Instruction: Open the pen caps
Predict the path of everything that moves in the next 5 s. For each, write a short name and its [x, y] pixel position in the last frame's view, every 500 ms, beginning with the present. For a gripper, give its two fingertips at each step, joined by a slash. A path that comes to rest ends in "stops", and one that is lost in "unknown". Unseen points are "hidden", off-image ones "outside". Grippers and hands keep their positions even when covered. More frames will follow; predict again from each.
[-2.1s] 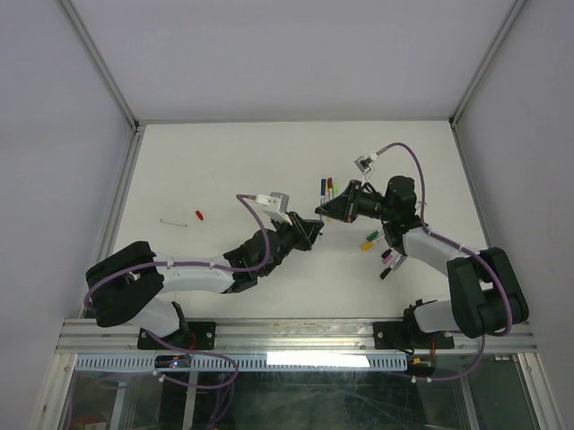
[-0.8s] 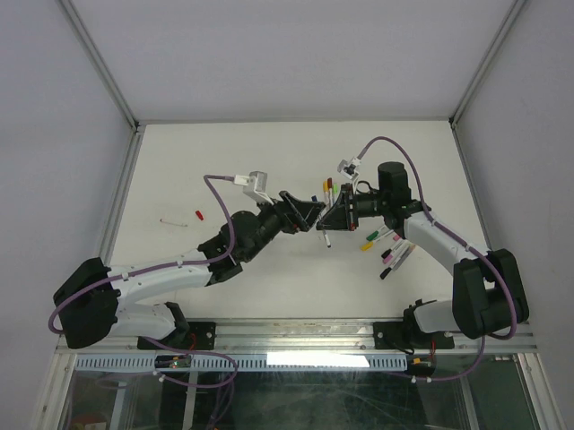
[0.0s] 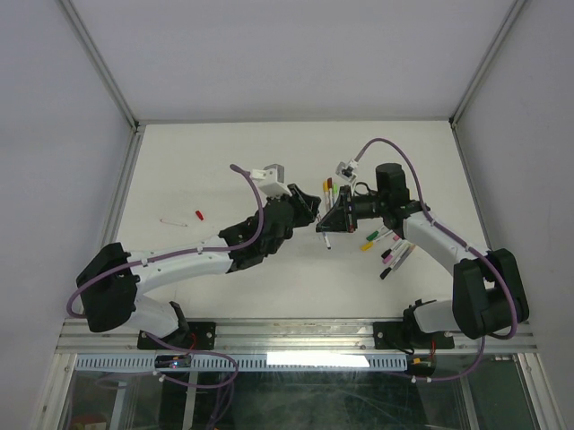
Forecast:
white pen with blue tip: [322, 225] [318, 226] [316, 226] [317, 224] [316, 222] [316, 220] [316, 221] [316, 222] [315, 222] [314, 221] [311, 219]
robot's left gripper: [314, 200]/[318, 199] [314, 207]/[316, 207] [310, 196]/[311, 197] [306, 198]/[313, 199] [309, 198]/[316, 199] [310, 203]/[319, 202] [309, 201]/[315, 200] [309, 200]/[314, 200] [309, 201]/[314, 200] [311, 202]/[313, 201] [304, 194]/[306, 194]
robot's right gripper: [316, 228]/[316, 227] [314, 232]/[314, 225] [310, 234]/[309, 228] [308, 232]/[308, 232] [308, 231]/[308, 231] [309, 229]/[309, 229] [308, 231]/[308, 230] [308, 232]/[308, 231] [308, 232]/[308, 231] [308, 232]/[308, 232] [303, 227]/[303, 227]

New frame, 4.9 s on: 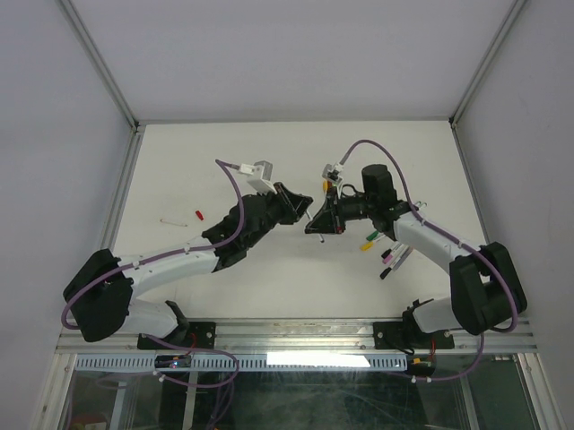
white pen with blue tip: [313, 220] [302, 227] [299, 235] [299, 235] [299, 235] [299, 235] [299, 235] [275, 238] [245, 241] [237, 240] [230, 241]
robot's left gripper: [306, 196]/[308, 196] [245, 150]/[247, 150] [233, 206]/[235, 205] [220, 218]/[222, 217] [211, 210]/[213, 209] [210, 210]/[215, 207] [208, 208]/[219, 202] [202, 202]/[220, 191] [172, 193]/[195, 181] [169, 198]/[194, 186] [164, 198]/[189, 186]
robot's right gripper: [305, 230]/[305, 229] [295, 242]/[295, 242] [294, 244]/[294, 243] [295, 246]/[295, 245] [295, 245]/[295, 244] [295, 245]/[295, 244] [295, 245]/[295, 244] [280, 250]/[280, 249] [233, 248]/[234, 248] [234, 247]/[235, 247] [231, 247]/[238, 245]

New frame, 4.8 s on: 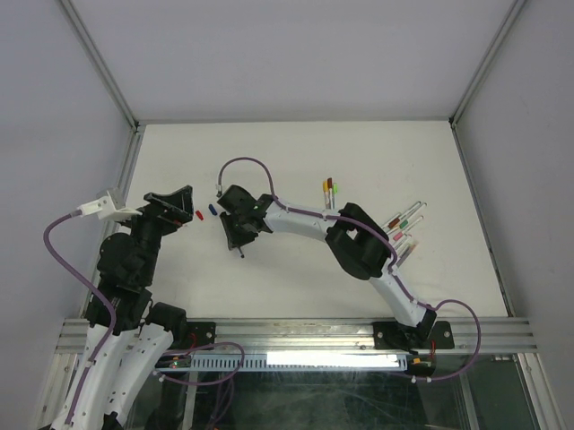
robot's left gripper: [164, 198]/[189, 186] [164, 198]/[189, 186] [164, 198]/[189, 186] [186, 202]/[209, 194] [247, 217]/[264, 212] [306, 194]/[325, 191] [317, 196]/[331, 195] [319, 196]/[331, 196] [318, 202]/[328, 202] [316, 203]/[322, 203] [298, 210]/[301, 210]
robot's right gripper: [232, 247]/[237, 246] [230, 247]/[238, 244] [230, 247]/[238, 244] [261, 224]/[270, 214] [320, 192]/[331, 181] [347, 177]/[359, 170] [352, 174]/[364, 168] stops

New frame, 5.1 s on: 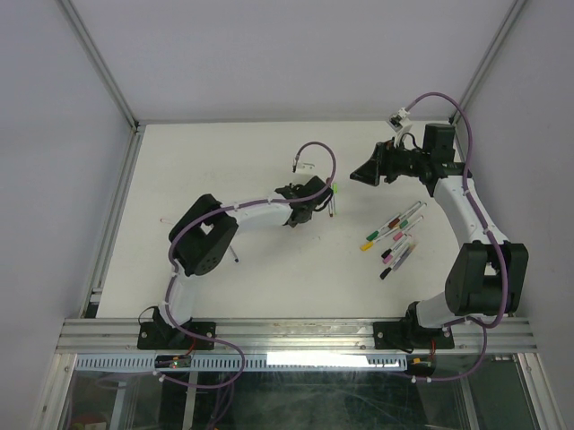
white pen with yellow tip: hidden [297, 212] [297, 212] [295, 209] [292, 204] [289, 200] [295, 198] [299, 201] stops
robot's left gripper: [294, 211]/[296, 211] [285, 214]/[292, 214] [285, 214]/[293, 214] [290, 215]/[291, 215] [287, 208]/[288, 208] [287, 201]/[288, 201] [295, 197]/[296, 197] [300, 200]/[300, 200] [286, 198]/[302, 199] [270, 191]/[282, 192] [281, 186]/[292, 181]
robot's right gripper: [351, 175]/[363, 170] [347, 179]/[358, 174] [344, 180]/[355, 176] [341, 184]/[350, 180] [321, 203]/[328, 201] [305, 214]/[310, 209] [294, 220]/[297, 214] stops

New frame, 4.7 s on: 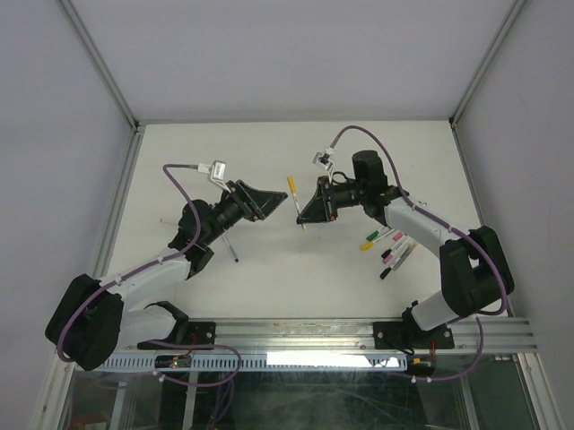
white pen with yellow tip: [298, 204] [298, 204] [298, 204] [298, 208] [300, 217] [300, 220] [300, 221] [300, 222] [299, 224] [292, 228] [285, 233]
yellow pen cap: [291, 184] [291, 185] [291, 186] [291, 190] [293, 198] [293, 200] hidden hidden hidden hidden [222, 150]
robot's left gripper: [276, 192]/[285, 193] [286, 183]/[297, 179] [286, 180]/[294, 176] [292, 182]/[294, 181] [296, 190]/[298, 190] [297, 190]/[298, 190] [295, 194]/[301, 194] [295, 198]/[301, 198] [294, 199]/[300, 199] [290, 194]/[292, 194] [227, 149]/[228, 148]
robot's right gripper: [297, 220]/[297, 219] [297, 218]/[298, 217] [297, 220]/[298, 219] [297, 222]/[298, 221] [296, 220]/[297, 217] [293, 222]/[293, 222] [293, 225]/[293, 225] [294, 226]/[294, 226] [294, 224]/[294, 224] [291, 222]/[291, 222] [281, 238]/[281, 238]

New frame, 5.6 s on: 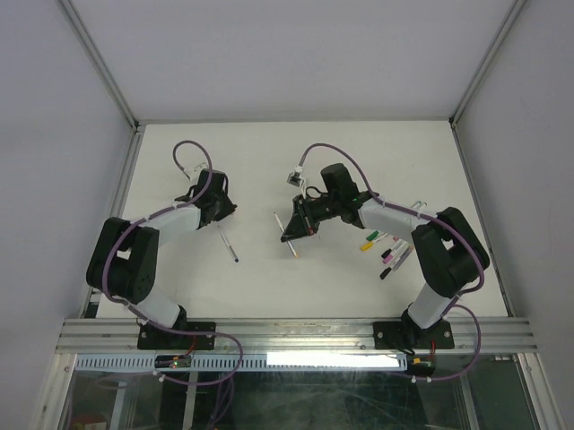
white pen with blue tip: [228, 244] [228, 244] [228, 244] [228, 244] [228, 244] [226, 245] [224, 246] [221, 247] stops
white pen with yellow tip: [285, 235] [285, 235] [272, 239] [259, 243] [247, 244] [236, 245] [228, 249] stops
robot's left gripper: [230, 210]/[232, 209] [227, 206]/[230, 205] [223, 207]/[229, 204] [216, 199]/[226, 193] [196, 208]/[209, 198] [193, 207]/[206, 197] [196, 215]/[210, 204] [205, 233]/[223, 219] [206, 237]/[226, 222] [200, 252]/[221, 235] [199, 245]/[220, 228]
robot's right gripper: [282, 238]/[282, 238] [282, 239]/[282, 239] [282, 241]/[282, 241] [262, 249]/[263, 249] [244, 244]/[245, 244] [241, 241]/[246, 239] [247, 240]/[252, 237] [299, 190]/[317, 171] [333, 193]/[345, 188] [326, 183]/[334, 180] [325, 193]/[330, 191]

